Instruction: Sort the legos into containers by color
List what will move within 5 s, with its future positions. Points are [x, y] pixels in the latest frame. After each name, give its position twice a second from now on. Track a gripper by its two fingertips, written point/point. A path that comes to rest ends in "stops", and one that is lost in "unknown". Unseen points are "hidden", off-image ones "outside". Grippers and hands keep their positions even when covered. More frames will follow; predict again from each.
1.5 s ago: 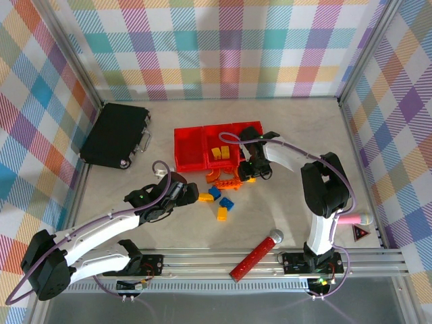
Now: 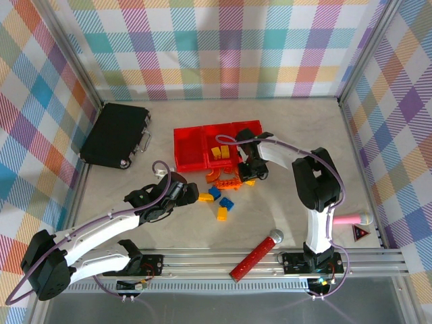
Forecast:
small yellow lego brick: [250, 182] [239, 167] [228, 153] [220, 144] [217, 141] [215, 140] stops
robot's right gripper: [246, 180]/[252, 178] [240, 169]/[247, 167] [222, 146]/[229, 145] [215, 141]/[221, 139] [211, 139]/[218, 137] [209, 137]/[218, 135] [217, 131]/[228, 128] [244, 162]/[255, 157] [260, 184]/[271, 175] [259, 182]/[272, 171] [258, 180]/[269, 170]

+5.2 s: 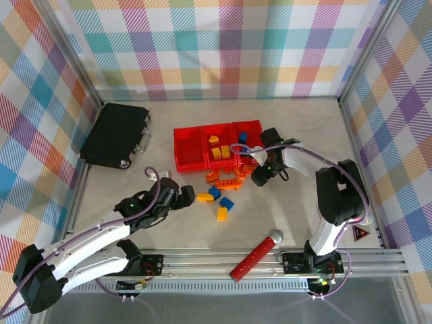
robot's right gripper: [258, 181]/[269, 170] [257, 177]/[268, 167] [255, 175]/[265, 166] [255, 178]/[265, 169] [256, 178]/[265, 170] [256, 178]/[265, 171] [259, 177]/[265, 173] [262, 171]/[267, 168] [255, 140]/[261, 137] [250, 141]/[256, 138] [246, 143]/[253, 139]

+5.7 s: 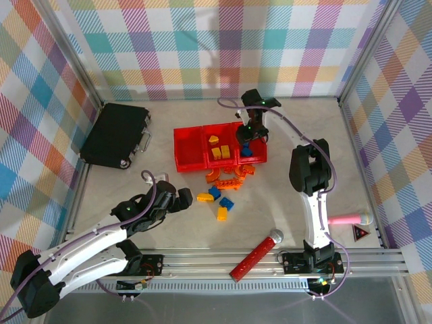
robot's left gripper: [164, 199]/[187, 194] [167, 199]/[190, 194] [174, 197]/[198, 192] [185, 204]/[205, 192] [189, 209]/[201, 191] [198, 205]/[207, 187] [200, 204]/[205, 191] [204, 199]/[208, 191] [206, 193]/[208, 190] [216, 155]/[220, 154] [217, 139]/[221, 139]
robot's right gripper: [242, 142]/[253, 137] [249, 137]/[261, 133] [258, 162]/[270, 159] [261, 170]/[274, 166] [261, 173]/[274, 170] [259, 174]/[272, 170] [259, 174]/[271, 170] [259, 174]/[271, 170] [259, 174]/[271, 171] [262, 171]/[275, 168] [262, 180]/[274, 179]

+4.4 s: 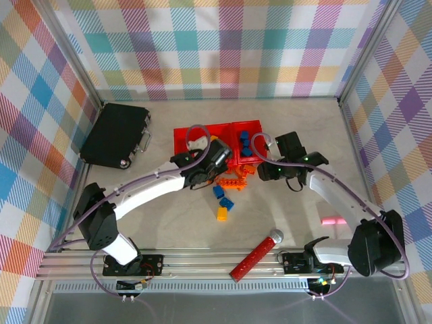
robot's left gripper: [214, 165]/[217, 163] [216, 140]/[220, 139] [220, 134]/[224, 133] [220, 136]/[227, 134] [220, 135]/[230, 133] [207, 135]/[225, 135] [198, 189]/[222, 196] [204, 206]/[227, 213] [209, 210]/[230, 216] [213, 214]/[230, 216] [216, 214]/[226, 215]
robot's right gripper: [261, 172]/[273, 168] [262, 180]/[274, 178] [264, 184]/[276, 182] [267, 185]/[279, 184] [266, 186]/[278, 185] [265, 185]/[282, 185] [265, 182]/[285, 183] [267, 182]/[288, 183] stops

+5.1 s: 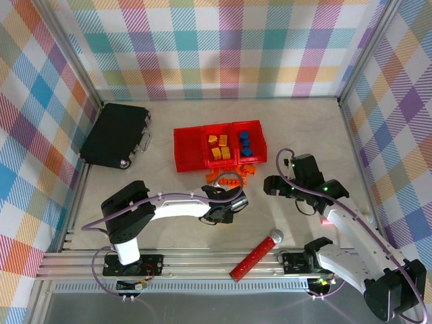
robot's left gripper: [215, 214]/[225, 215] [216, 214]/[224, 214] [211, 177]/[219, 177] [214, 139]/[222, 139] [216, 139]/[223, 138] [216, 138]/[227, 137] [208, 133]/[225, 131] [175, 143]/[199, 141] [141, 169]/[166, 163] [128, 176]/[153, 168] [129, 177]/[153, 169]
robot's right gripper: [268, 185]/[288, 186] [267, 185]/[288, 186] [268, 184]/[288, 186] [267, 185]/[288, 186] [268, 185]/[289, 186] [268, 186]/[289, 187] [264, 189]/[283, 190] [241, 201]/[259, 197] [222, 206]/[238, 193] [221, 209]/[234, 194] [222, 212]/[234, 197]

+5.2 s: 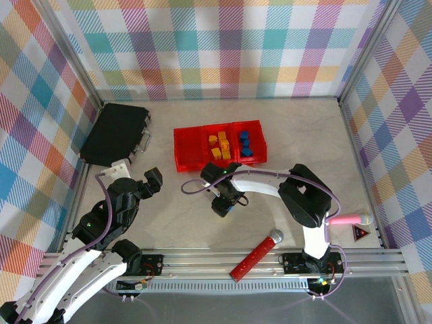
rectangular blue lego brick: [227, 205] hidden hidden hidden hidden hidden hidden [254, 142] stops
robot's left gripper: [129, 178]/[154, 169] [128, 179]/[153, 171] [129, 181]/[154, 173] [130, 182]/[155, 173] [135, 185]/[159, 176] [143, 192]/[166, 185] [154, 196]/[175, 189] [173, 200]/[195, 196] [198, 192]/[222, 191] [207, 193]/[227, 190] [197, 184]/[221, 181]
robot's right gripper: [222, 211]/[233, 198] [226, 210]/[232, 202] [221, 193]/[226, 188] [243, 142]/[250, 139] [244, 133]/[250, 131] [245, 137]/[253, 135] [245, 138]/[255, 135] [250, 141]/[261, 138] [260, 168]/[271, 166] [265, 173]/[277, 172] [255, 180]/[268, 179]

